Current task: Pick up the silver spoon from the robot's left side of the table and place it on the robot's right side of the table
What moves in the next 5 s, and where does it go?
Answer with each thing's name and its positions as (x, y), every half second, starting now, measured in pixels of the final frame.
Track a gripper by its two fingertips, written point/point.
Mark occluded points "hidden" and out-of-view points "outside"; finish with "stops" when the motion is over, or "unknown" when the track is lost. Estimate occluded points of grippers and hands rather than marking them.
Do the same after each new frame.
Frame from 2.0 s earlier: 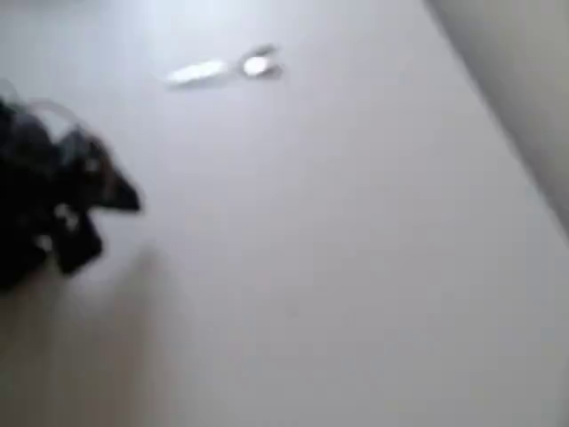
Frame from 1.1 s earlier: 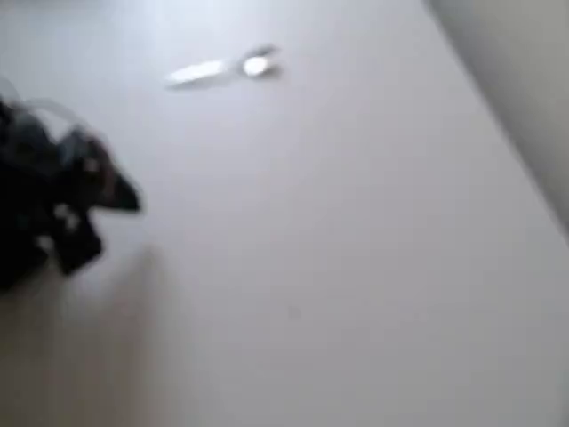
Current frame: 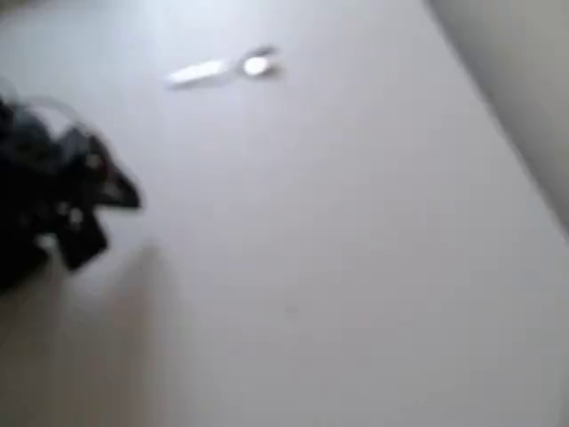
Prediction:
black gripper: (140, 208)/(140, 203) (149, 194)/(154, 188) (166, 120)/(184, 108) (180, 58)/(188, 30) (207, 68)/(209, 41) (215, 75)/(216, 54) (223, 82)/(224, 66) (225, 85)/(227, 71) (228, 86)/(230, 67) (229, 85)/(232, 63) (221, 60)/(225, 38)

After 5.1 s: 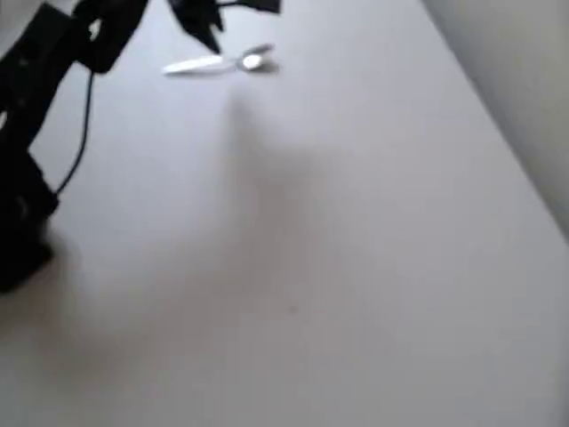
silver spoon: (222, 63) (222, 63) (228, 68) (226, 47) (245, 50) (278, 78) (284, 84) (284, 84) (282, 87) (274, 95) (294, 109)
black gripper: (220, 54)/(223, 32) (215, 76)/(217, 61) (217, 76)/(219, 66) (212, 49)/(214, 40) (214, 35)/(218, 19) (225, 39)/(230, 14) (287, 73)/(312, 49) (278, 95)/(312, 71) (253, 99)/(284, 77) (266, 108)/(284, 100) (288, 131)/(300, 128)

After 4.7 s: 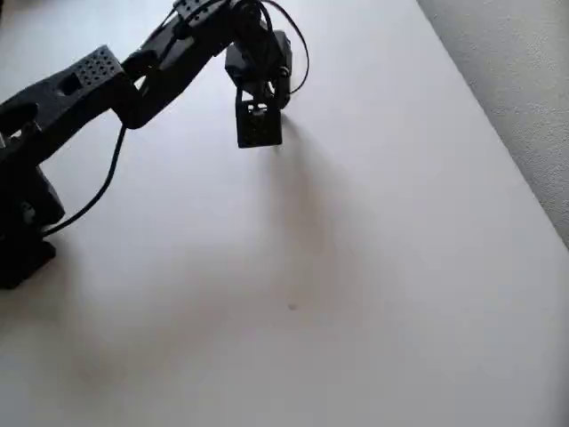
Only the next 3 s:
silver spoon: (271, 98) (309, 116) (333, 145) (345, 173) (345, 173) (352, 184) (363, 201)
black gripper: (271, 111)/(284, 109) (299, 144)/(312, 140) (307, 210)/(322, 205) (306, 252)/(323, 243) (318, 146)/(333, 131) (336, 143)/(350, 131) (358, 184)/(374, 169)

